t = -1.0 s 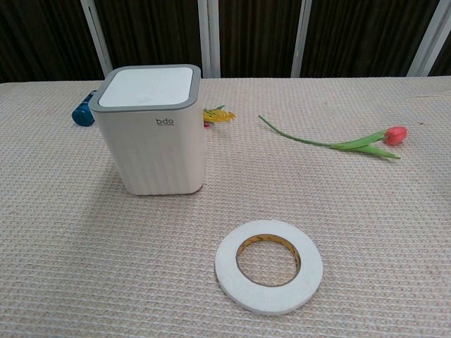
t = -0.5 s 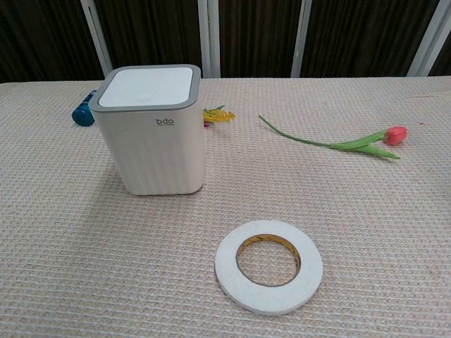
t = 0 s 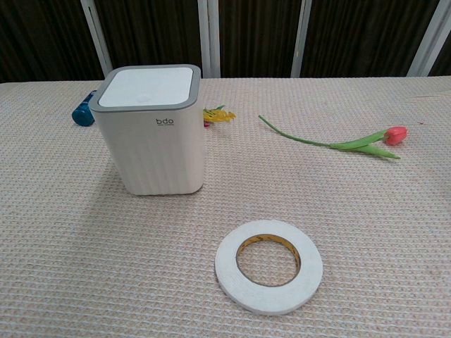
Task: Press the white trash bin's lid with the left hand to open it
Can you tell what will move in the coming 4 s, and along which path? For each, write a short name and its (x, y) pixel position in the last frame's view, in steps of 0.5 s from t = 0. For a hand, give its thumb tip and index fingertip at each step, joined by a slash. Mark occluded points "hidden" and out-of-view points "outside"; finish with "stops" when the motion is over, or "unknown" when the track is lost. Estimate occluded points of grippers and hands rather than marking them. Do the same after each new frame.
white trash bin with lid: (151, 130) (151, 130) (151, 130) (151, 130) (151, 130) (149, 130) (151, 121) (152, 109) (152, 109)
left robot hand: outside outside (10, 65)/(53, 41) (57, 81)/(104, 67) (96, 104)/(139, 92) (106, 107)/(138, 106) (101, 72)/(140, 39) outside outside

